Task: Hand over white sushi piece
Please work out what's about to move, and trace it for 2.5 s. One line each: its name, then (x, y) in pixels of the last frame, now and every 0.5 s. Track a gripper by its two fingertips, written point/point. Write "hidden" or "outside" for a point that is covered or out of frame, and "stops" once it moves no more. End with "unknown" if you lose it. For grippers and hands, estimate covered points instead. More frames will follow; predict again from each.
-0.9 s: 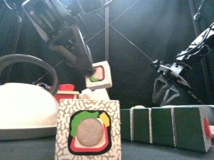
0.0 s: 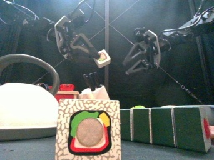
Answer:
robot's left gripper: (98, 60)/(98, 52) (98, 57)/(99, 48) (98, 62)/(99, 53) (98, 64)/(100, 55) (98, 63)/(100, 55) (97, 65)/(100, 54)
robot's right gripper: (124, 54)/(125, 66) (114, 48)/(113, 62) (114, 42)/(111, 57) (108, 44)/(106, 59) (105, 52)/(105, 62) (105, 52)/(105, 61)

